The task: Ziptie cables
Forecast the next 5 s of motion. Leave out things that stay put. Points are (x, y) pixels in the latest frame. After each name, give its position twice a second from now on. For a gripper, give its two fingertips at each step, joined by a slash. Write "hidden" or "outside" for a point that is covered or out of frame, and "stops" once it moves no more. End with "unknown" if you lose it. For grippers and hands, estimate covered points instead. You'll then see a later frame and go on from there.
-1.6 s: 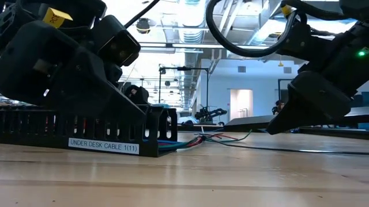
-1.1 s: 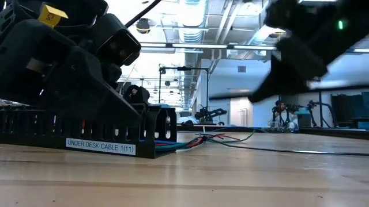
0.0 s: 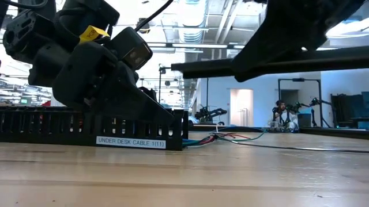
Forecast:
long black tray cover: (277, 62) (269, 83) (261, 99) (257, 101) (257, 123) (258, 121) (259, 119) (259, 118) stops
right gripper: (238, 79)/(234, 66) (219, 96)/(216, 87) (203, 109)/(200, 102) (195, 110)/(191, 102) (183, 124)/(180, 116) (187, 127)/(186, 118) (193, 133)/(189, 124) (193, 132)/(189, 123) (192, 130)/(188, 120) (191, 126)/(188, 116) (192, 123)/(189, 114)

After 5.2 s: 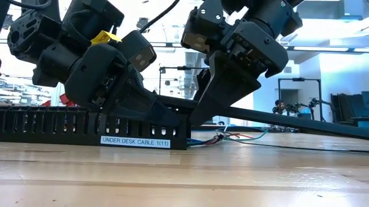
long black tray cover: (258, 116) (258, 114) (259, 101) (263, 112) (265, 119) (265, 118) (265, 116) stops
right gripper: (193, 124)/(190, 114) (192, 116)/(189, 108) (184, 91)/(179, 104) (191, 104)/(182, 106) (196, 111)/(181, 106) (200, 112)/(179, 106) (210, 112)/(185, 105) (217, 104)/(192, 101) (197, 91)/(179, 95) (199, 86)/(188, 88) (207, 82)/(203, 80)

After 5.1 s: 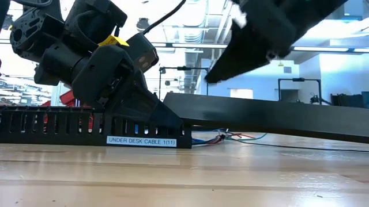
long black tray cover: (266, 116) (266, 116) (266, 116) (265, 120) (265, 119) (265, 119) (265, 120) (265, 120) (268, 124) (270, 126) (270, 126)
right gripper: (209, 82)/(206, 78) (221, 83)/(218, 79) (233, 112)/(233, 93) (224, 151)/(226, 113) (227, 151)/(232, 112) (228, 150)/(233, 112) (223, 120)/(224, 102) (217, 67)/(216, 90) (216, 55)/(218, 94) (232, 85)/(235, 112) (226, 108)/(228, 138)

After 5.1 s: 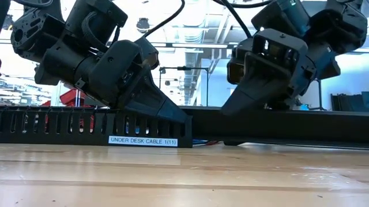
long black tray cover: (270, 126) (272, 128) (282, 109) (283, 91) (279, 90) (273, 87) (271, 95) (269, 102) (269, 122) (271, 126) (271, 126)
right gripper: (223, 112)/(225, 143) (221, 130)/(228, 144) (249, 110)/(250, 108) (257, 94)/(255, 83) (248, 103)/(244, 89) (243, 97)/(238, 83) (234, 102)/(225, 91) (226, 105)/(223, 94) (215, 118)/(220, 106) (252, 107)/(256, 90) (270, 73)/(272, 62)

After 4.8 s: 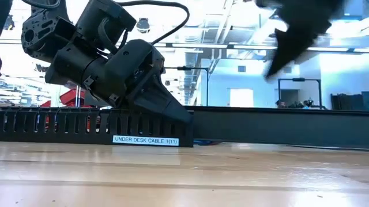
long black tray cover: (271, 126) (271, 126) (271, 126) (271, 126) (271, 126) (271, 126) (272, 119) (274, 106) (274, 112) (275, 128) (276, 139)
left gripper: (190, 120)/(184, 115) (193, 116)/(186, 114) (195, 113)/(188, 113) stops
right gripper: (268, 79)/(270, 71) (274, 65)/(274, 49) (272, 88)/(274, 76) (301, 122)/(284, 116) (307, 118)/(287, 119) (304, 119)/(289, 120) (288, 131)/(284, 121) (281, 114)/(281, 103) (289, 118)/(287, 105) (299, 126)/(294, 108) (254, 113)/(251, 108)

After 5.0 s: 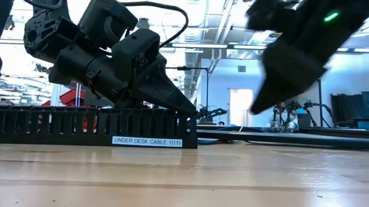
long black tray cover: (276, 139) (276, 139) (276, 139) (276, 139) (276, 139) (276, 139) (276, 138) (277, 133) (278, 112) (277, 92) (273, 87)
left gripper: (195, 112)/(189, 112) (195, 113)/(188, 113) (195, 114)/(188, 113) (195, 114)/(188, 113) (195, 115)/(188, 114) (194, 116)/(187, 114) (194, 116)/(187, 114) (194, 116)/(187, 114) (190, 120)/(184, 115) (187, 127)/(181, 118) (189, 131)/(184, 121)
right gripper: (254, 113)/(251, 108) (269, 73)/(269, 66) (237, 74)/(237, 62) (216, 106)/(219, 95) (210, 126)/(211, 120) (208, 134)/(210, 128) (204, 139)/(209, 132) (204, 135)/(208, 129) (214, 115)/(217, 106) (216, 98)/(221, 84) (211, 94)/(216, 77)

